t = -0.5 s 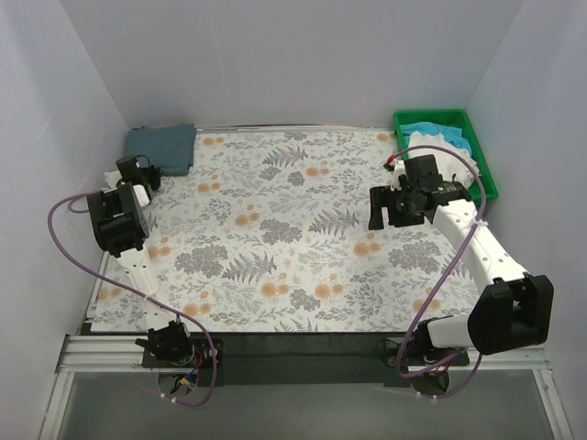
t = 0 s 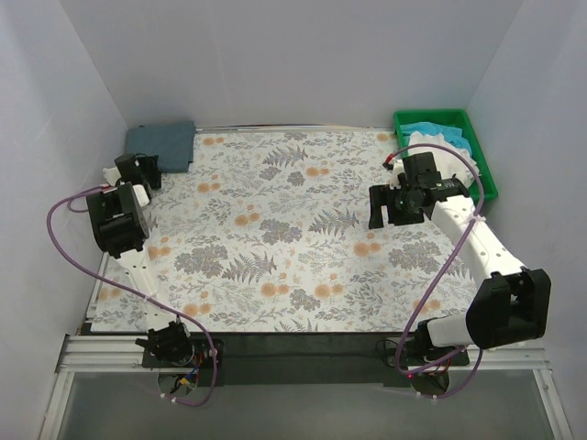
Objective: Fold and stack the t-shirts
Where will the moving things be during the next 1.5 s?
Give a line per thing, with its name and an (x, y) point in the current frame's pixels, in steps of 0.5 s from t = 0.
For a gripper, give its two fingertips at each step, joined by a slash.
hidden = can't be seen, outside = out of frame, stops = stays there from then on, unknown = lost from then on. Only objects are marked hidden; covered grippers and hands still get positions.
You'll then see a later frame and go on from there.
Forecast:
robot's left gripper: (159, 174)/(156, 158) (167, 219)/(166, 187) (132, 207)/(149, 174) (105, 251)/(132, 224)
robot's right gripper: (371, 226)/(395, 223) (384, 220)/(414, 215) (408, 228)/(449, 227) (423, 229)/(466, 230)

